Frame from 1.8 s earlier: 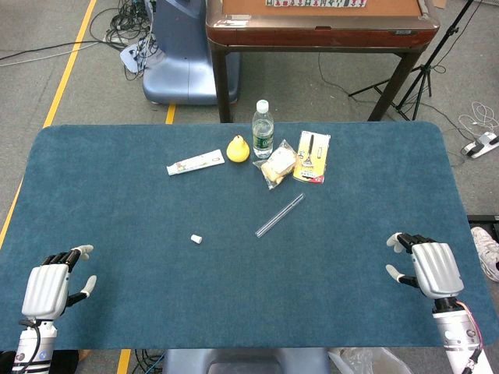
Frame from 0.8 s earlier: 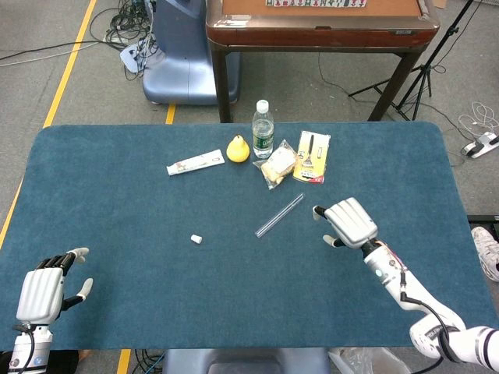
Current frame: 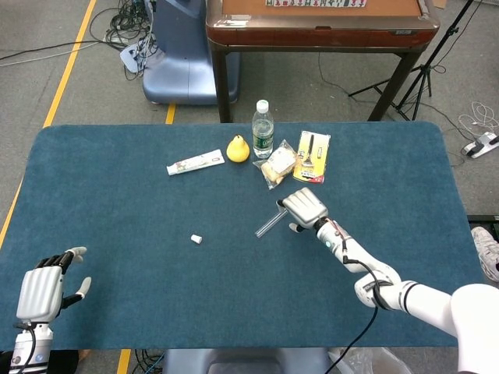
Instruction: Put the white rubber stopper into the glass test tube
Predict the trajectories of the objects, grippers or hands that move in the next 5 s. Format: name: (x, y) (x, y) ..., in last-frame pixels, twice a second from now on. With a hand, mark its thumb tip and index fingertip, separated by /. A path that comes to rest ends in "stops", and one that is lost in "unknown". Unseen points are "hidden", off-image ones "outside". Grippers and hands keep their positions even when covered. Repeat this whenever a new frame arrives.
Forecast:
glass test tube: (280, 215) (280, 215) (280, 215) (280, 215) (281, 216) (283, 209) (288, 200) (299, 197) (308, 197) (314, 198) (316, 199)
left robot hand: (89, 278)/(86, 249) (88, 279)/(84, 250) (87, 280)/(84, 251) (87, 279)/(83, 251) (87, 279)/(83, 250) (99, 269)/(98, 240) (123, 253)/(126, 226) (152, 243)/(161, 223) (174, 243)/(189, 228) (186, 253)/(204, 238) (191, 256)/(209, 241)
right robot hand: (291, 225)/(281, 211) (282, 226)/(273, 214) (280, 224)/(273, 214) (280, 223)/(274, 215) (279, 223)/(274, 216) (276, 218)/(273, 210) (276, 212)/(274, 203) (287, 209)/(284, 200) (297, 209)/(294, 200) (301, 211)/(298, 201) (303, 211)/(300, 202)

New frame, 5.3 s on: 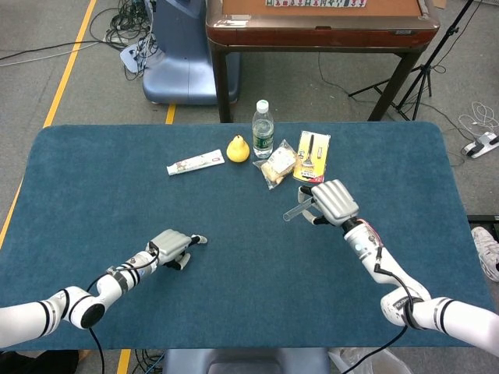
white rubber stopper: (195, 238) (191, 237) (187, 236) (187, 235) (187, 235) (187, 235) (187, 235) (187, 234) (187, 234) (186, 229) (184, 214)
glass test tube: (317, 199) (313, 199) (312, 200) (315, 199) (317, 200) (316, 201) (315, 202) (315, 202) (317, 202) (314, 202) (301, 202)
left robot hand: (189, 255)/(206, 241) (179, 251)/(196, 236) (175, 249)/(191, 236) (184, 242)/(200, 228) (190, 242)/(200, 228) (188, 241)/(195, 229) (184, 243)/(189, 230) (186, 241)/(189, 230) (188, 238)/(189, 229) (188, 233)/(188, 225) (184, 218)/(184, 210)
right robot hand: (303, 211)/(300, 202) (300, 212)/(298, 203) (299, 213)/(296, 203) (302, 212)/(299, 203) (303, 213)/(300, 204) (304, 214)/(301, 204) (302, 214)/(299, 205) (303, 214)/(300, 205) (304, 214)/(301, 205) (300, 214)/(297, 205) (286, 214)/(284, 205)

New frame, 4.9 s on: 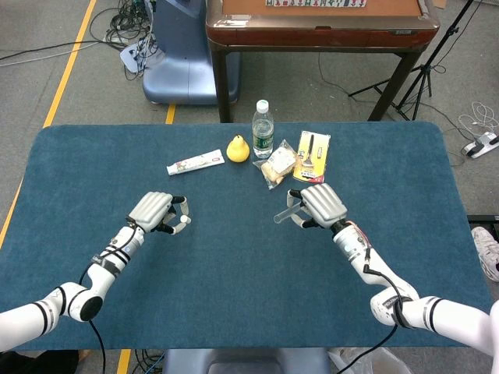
white rubber stopper: (185, 219) (179, 196) (195, 195) (209, 200) (214, 202) (213, 202) (210, 204) (206, 203) (207, 206) (209, 208) (221, 204)
glass test tube: (306, 203) (280, 202) (260, 200) (248, 200) (247, 201) (248, 201) (246, 202) (244, 203) (242, 204) (242, 205) (249, 205)
left robot hand: (186, 223)/(186, 214) (177, 201)/(177, 191) (193, 200)/(193, 189) (208, 205)/(208, 194) (212, 207)/(212, 196) (211, 207)/(211, 197) (208, 208)/(208, 198) (203, 208)/(204, 198) (205, 210)/(206, 200) (207, 213)/(208, 203) (205, 213)/(211, 198)
right robot hand: (292, 215)/(290, 206) (262, 212)/(260, 203) (238, 206)/(236, 197) (226, 205)/(225, 196) (224, 205)/(223, 197) (225, 206)/(224, 197) stops

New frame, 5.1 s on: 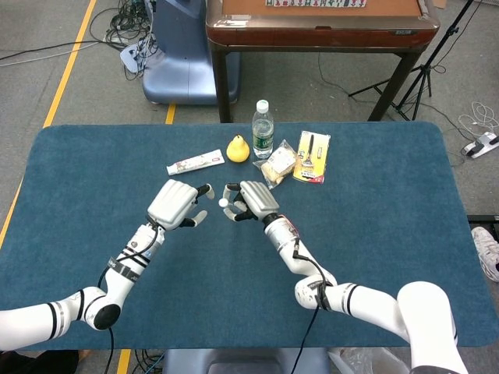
white rubber stopper: (224, 203) (241, 205) (254, 204) (245, 213) (228, 223) (227, 213) (229, 217) stops
glass test tube: (250, 205) (265, 203) (279, 199) (274, 207) (260, 220) (258, 227) stops
left robot hand: (205, 213)/(211, 197) (199, 212)/(205, 195) (192, 212)/(198, 195) (188, 216)/(194, 198) (186, 217)/(192, 199) (185, 220)/(191, 201) (182, 218)/(188, 200) (162, 215)/(166, 196) (110, 224)/(110, 202) (75, 247)/(71, 218) (77, 270)/(75, 240)
right robot hand: (225, 209)/(226, 199) (238, 209)/(239, 201) (256, 208)/(255, 199) (256, 217)/(255, 209) (244, 225)/(243, 217) (242, 227)/(235, 215) (248, 230)/(237, 209) (274, 217)/(266, 195) (344, 213)/(346, 208) (386, 237)/(386, 230) (388, 252)/(388, 243)

